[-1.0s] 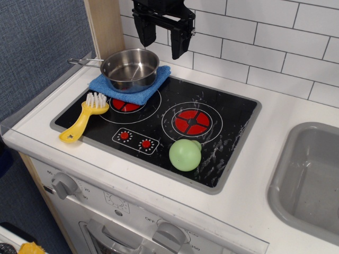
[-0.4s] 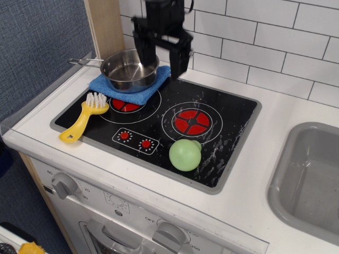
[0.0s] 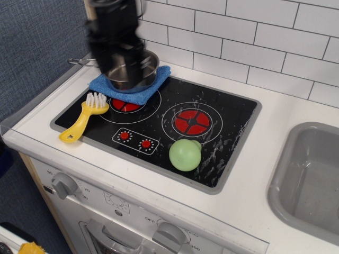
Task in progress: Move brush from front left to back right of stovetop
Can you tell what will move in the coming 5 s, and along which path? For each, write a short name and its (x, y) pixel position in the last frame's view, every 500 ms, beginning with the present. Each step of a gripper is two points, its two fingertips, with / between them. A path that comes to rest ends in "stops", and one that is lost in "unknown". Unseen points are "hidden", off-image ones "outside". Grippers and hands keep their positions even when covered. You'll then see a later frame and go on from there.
yellow brush with white bristles: (85, 116) (85, 116) (85, 116) (86, 114) (84, 116) (147, 96) (210, 75) (223, 96) (224, 107) stops
black robot gripper: (105, 72)/(135, 86) (85, 98)/(113, 109) (65, 123)/(92, 132) (74, 120)/(91, 127) (71, 123)/(87, 130) (135, 103)/(152, 108) (199, 82)/(217, 86) (210, 102)/(232, 108) (208, 114)/(234, 120) (202, 102)/(238, 114) (199, 85)/(237, 98)

